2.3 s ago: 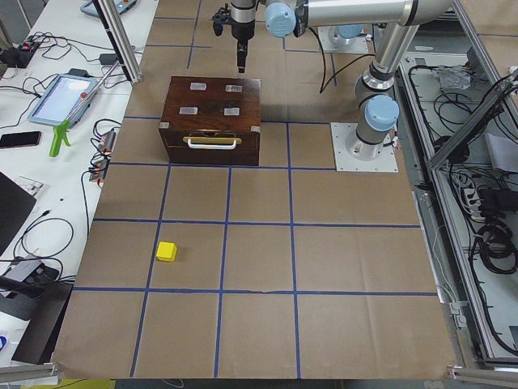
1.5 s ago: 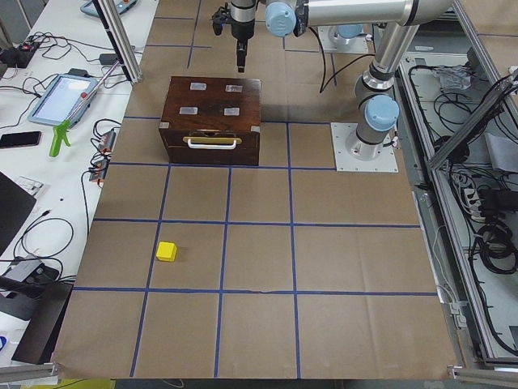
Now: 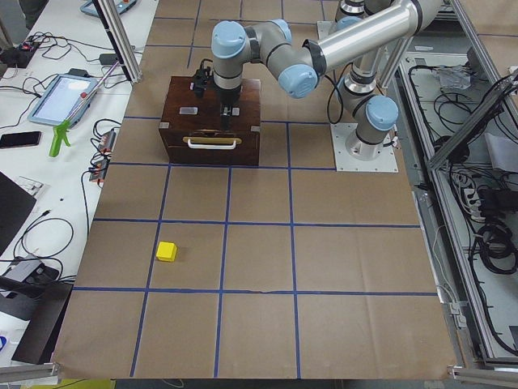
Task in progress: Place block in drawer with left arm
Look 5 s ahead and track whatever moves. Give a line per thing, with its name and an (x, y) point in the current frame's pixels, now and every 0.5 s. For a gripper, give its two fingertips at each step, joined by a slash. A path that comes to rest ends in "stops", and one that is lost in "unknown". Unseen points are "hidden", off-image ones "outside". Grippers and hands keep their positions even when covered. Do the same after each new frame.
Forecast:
wooden drawer with white handle: (211, 139) (211, 139) (211, 139) (211, 139) (211, 139) (211, 140) (211, 141) (211, 142) (210, 147) (209, 152) (208, 155)
robot's left gripper: (226, 128)/(229, 106) (218, 149)/(218, 125) (216, 155)/(214, 131) (216, 161)/(214, 138) (215, 164)/(214, 141) (214, 168)/(213, 145) (212, 170)/(211, 148) (211, 173)/(210, 150) (212, 183)/(212, 160) (214, 195)/(215, 171) (210, 204)/(211, 179)

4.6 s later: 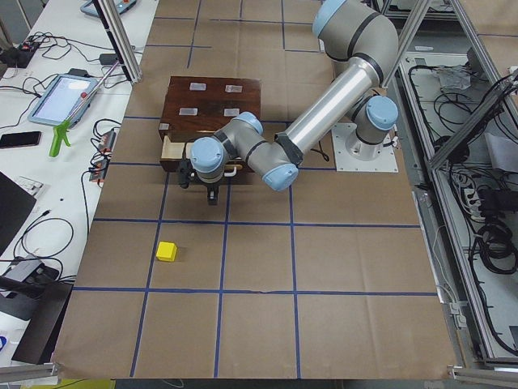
yellow block: (166, 251) (166, 251) (166, 251) (166, 251) (166, 251) (166, 251) (166, 251) (166, 251) (166, 250) (176, 229) (188, 205)
robot's left gripper: (214, 198)/(215, 174) (209, 205)/(210, 180) (203, 204)/(205, 179) (184, 219)/(188, 192) (161, 243)/(166, 216) (152, 260)/(157, 234) (158, 264)/(162, 239) (164, 264)/(167, 240) (165, 259)/(167, 244) (170, 241)/(172, 224) (188, 215)/(189, 199)

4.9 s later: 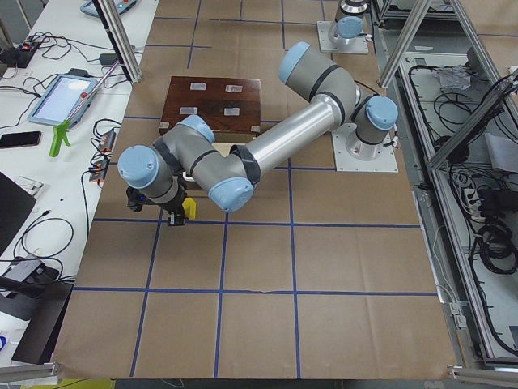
yellow block: (186, 208) (197, 182) (207, 156) (217, 133) (218, 139) (218, 144) (220, 149) (223, 153) stops
robot's left gripper: (185, 219)/(187, 202) (202, 188)/(202, 173) (215, 160)/(214, 147) (218, 143)/(217, 130) (218, 147)/(217, 134) (219, 153)/(218, 141) (220, 157)/(218, 145) (219, 160)/(216, 139) (217, 150)/(214, 129) (222, 122)/(218, 102) (230, 87)/(229, 68)

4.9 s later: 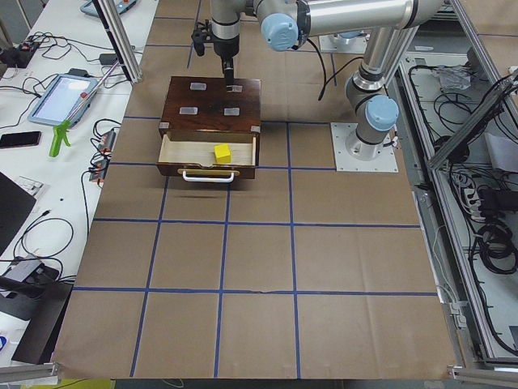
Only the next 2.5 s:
robot's left gripper: (229, 90)/(227, 72) (238, 71)/(239, 54) (249, 72)/(249, 55) stops

